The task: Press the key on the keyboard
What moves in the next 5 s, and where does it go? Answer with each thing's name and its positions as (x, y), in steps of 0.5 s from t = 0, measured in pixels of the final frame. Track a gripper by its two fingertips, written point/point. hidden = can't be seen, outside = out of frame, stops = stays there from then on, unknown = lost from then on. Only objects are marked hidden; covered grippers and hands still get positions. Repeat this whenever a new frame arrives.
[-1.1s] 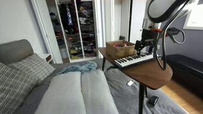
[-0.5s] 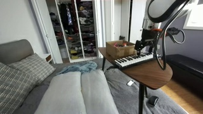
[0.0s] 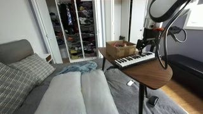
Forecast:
gripper: (151, 51)/(140, 54) (158, 48)/(148, 50) (157, 51)/(153, 52) (155, 54)/(155, 54) (153, 55)/(153, 55) (153, 55)/(153, 55) (153, 56)/(153, 56) (152, 57)/(152, 57) (152, 57)/(152, 57) (152, 55)/(152, 55) (152, 51)/(152, 51)

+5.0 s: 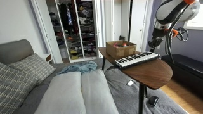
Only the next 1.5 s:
gripper: (152, 51)/(152, 51) (154, 48)/(150, 49) (157, 44)/(149, 47) (158, 43)/(150, 46)

